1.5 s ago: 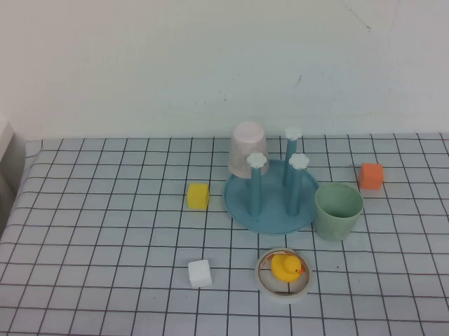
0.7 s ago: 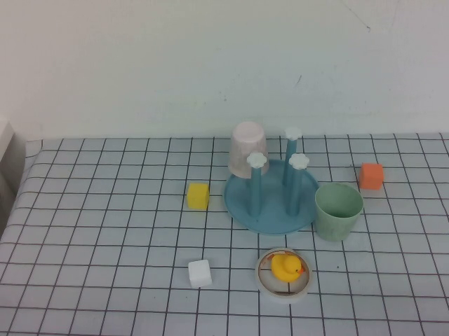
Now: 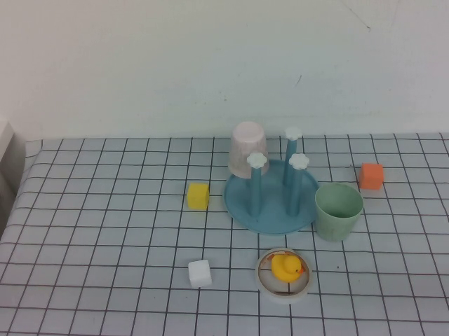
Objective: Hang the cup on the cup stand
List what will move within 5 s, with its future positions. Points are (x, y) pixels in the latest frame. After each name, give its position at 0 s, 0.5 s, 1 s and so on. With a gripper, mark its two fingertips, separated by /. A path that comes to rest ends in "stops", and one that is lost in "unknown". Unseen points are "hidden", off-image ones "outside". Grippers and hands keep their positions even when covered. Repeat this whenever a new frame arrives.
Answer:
green cup: (338, 211) (338, 211) (338, 211) (338, 211) (338, 211) (338, 211) (340, 212) (350, 212) (373, 115) (345, 59) (268, 119)
robot's left gripper: outside outside outside outside (15, 292)/(15, 292) (23, 291)/(23, 291) (23, 290)/(23, 290) (23, 289)/(23, 289) (25, 256)/(25, 256) (62, 211)/(62, 211) (117, 205)/(118, 204)
robot's right gripper: outside outside outside outside outside (365, 214)/(367, 211) (339, 193)/(361, 177) (350, 204)/(352, 202) (382, 127)/(383, 126) outside (278, 99)/(279, 98)

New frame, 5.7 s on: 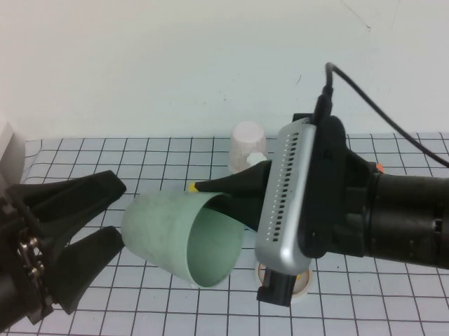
green cup: (183, 237) (149, 225) (122, 217) (108, 214) (102, 211) (87, 158) (156, 81) (238, 91) (301, 101) (297, 108) (295, 114)
robot's left gripper: (118, 227)/(114, 175) (116, 224)/(109, 170) (100, 214)/(93, 164) (90, 207)/(88, 163) (75, 201)/(76, 160) (28, 134)/(39, 95) (140, 28)/(174, 43) (272, 28)/(292, 63) (311, 65)/(329, 95) (303, 75)/(323, 101) (303, 78)/(326, 99)
robot's right gripper: (198, 194)/(198, 192) (169, 167)/(169, 165) (125, 173)/(126, 171) (121, 186)/(124, 173) (116, 206)/(131, 154) (183, 250)/(198, 192) (320, 300)/(322, 288) outside stops

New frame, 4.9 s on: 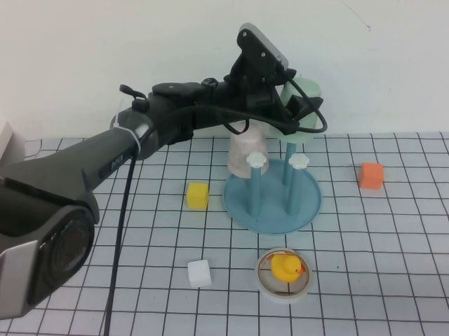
green cup: (299, 111) (289, 131) (290, 146) stops
robot's left gripper: (303, 78)/(325, 99) (302, 77)/(330, 100) outside outside outside outside outside outside outside outside outside
robot's right gripper: outside outside (347, 334)/(347, 334) outside outside outside (382, 105)/(382, 105) outside outside outside outside

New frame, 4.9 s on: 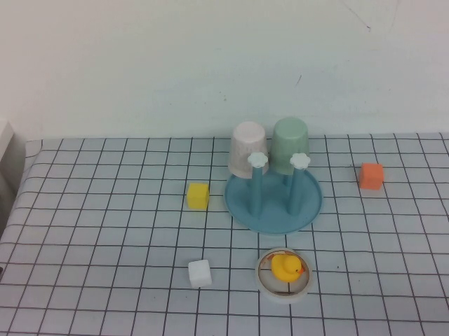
robot's left gripper: outside outside (1, 277)/(1, 277) outside outside outside stops

